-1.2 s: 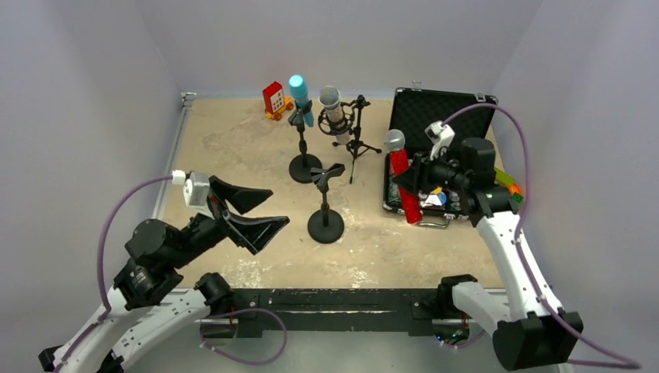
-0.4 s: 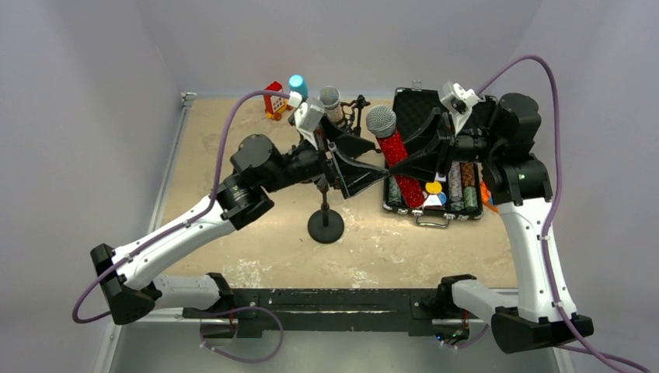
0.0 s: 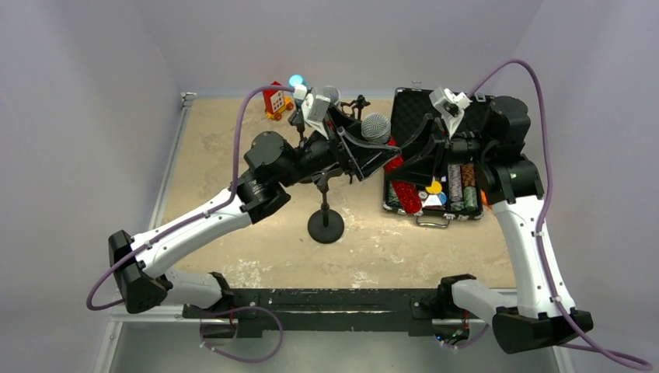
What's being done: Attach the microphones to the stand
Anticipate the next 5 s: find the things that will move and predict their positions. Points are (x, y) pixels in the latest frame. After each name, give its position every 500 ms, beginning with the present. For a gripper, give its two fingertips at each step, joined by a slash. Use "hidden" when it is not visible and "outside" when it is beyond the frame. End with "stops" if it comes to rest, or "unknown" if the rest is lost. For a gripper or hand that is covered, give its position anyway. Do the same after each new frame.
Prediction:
red microphone with silver head: (392, 163) (391, 164) (383, 159) (381, 151) (379, 150) (372, 158) (360, 150) (348, 146) (335, 159) (338, 162) (341, 167)
robot's left gripper: (388, 129)/(400, 148) (393, 133)/(400, 144) (385, 126)/(392, 138) (380, 124)/(387, 137) (313, 175)/(325, 213) (307, 177)/(322, 210) (317, 160)/(334, 191) (323, 175)/(328, 183) (322, 175)/(329, 184) (325, 177)/(331, 187) (319, 176)/(334, 201)
robot's right gripper: (387, 172)/(385, 160) (386, 176)/(384, 159) (378, 199)/(373, 177) (376, 192)/(373, 180) (382, 186)/(382, 174) (377, 185)/(375, 172) (365, 178)/(362, 166) (355, 174)/(352, 162) (341, 192)/(336, 181) (338, 197)/(333, 186) (342, 205)/(331, 182)

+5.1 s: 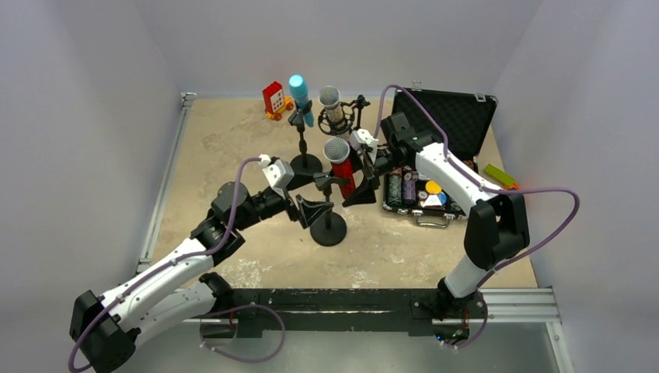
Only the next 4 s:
red microphone with silver head: (342, 168) (342, 168) (343, 168) (344, 170) (313, 159) (271, 121) (258, 92) stops
black round-base microphone stand: (328, 211) (328, 211) (328, 211) (328, 210) (301, 204) (271, 173) (265, 148) stops
robot's left gripper: (317, 177)/(332, 202) (308, 205)/(323, 230) (320, 190)/(335, 214) (330, 193)/(334, 199) (311, 196)/(312, 197) (263, 156)/(265, 156) (261, 129)/(262, 130) (249, 128)/(265, 131) (227, 145)/(257, 146)
robot's right gripper: (343, 204)/(333, 181) (357, 193)/(351, 164) (375, 200)/(380, 169) (380, 203)/(388, 175) (382, 203)/(389, 175) (382, 203)/(389, 175) (383, 203)/(390, 175) (384, 201)/(392, 174) (395, 193)/(408, 166)

